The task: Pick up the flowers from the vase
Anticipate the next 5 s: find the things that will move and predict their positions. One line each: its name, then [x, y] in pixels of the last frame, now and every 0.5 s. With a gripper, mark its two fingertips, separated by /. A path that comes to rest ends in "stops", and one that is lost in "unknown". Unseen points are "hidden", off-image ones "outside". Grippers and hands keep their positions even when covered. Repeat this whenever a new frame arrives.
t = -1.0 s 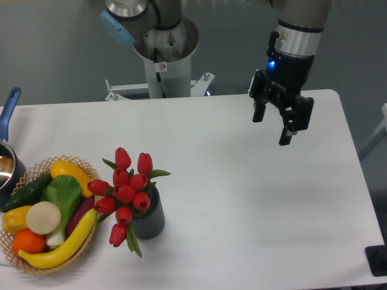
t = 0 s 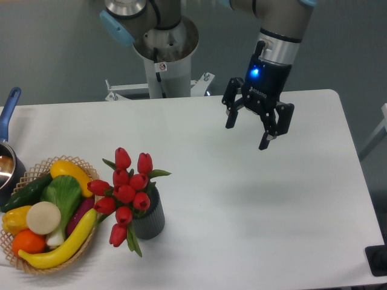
red tulip bouquet: [127, 196] [127, 196] [127, 196] [127, 196] [127, 196] [127, 196] [127, 196] [124, 194] [125, 190] [129, 186] [133, 181]
gripper: [261, 147]/[230, 127] [239, 156]/[205, 135] [202, 168]/[172, 144] [178, 182]/[150, 154] [163, 198]/[138, 169] [156, 205]/[133, 176] [147, 210]/[125, 179] [141, 209]/[125, 186] [136, 206]/[126, 192] [137, 205]/[129, 194] [134, 197]/[124, 186]

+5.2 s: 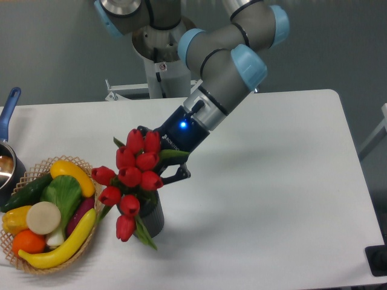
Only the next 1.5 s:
red tulip bouquet: [134, 179] [155, 161] [183, 144] [205, 141]
gripper: [138, 190]/[127, 178] [152, 177]/[140, 164] [172, 164]/[158, 151] [190, 161]/[175, 147]

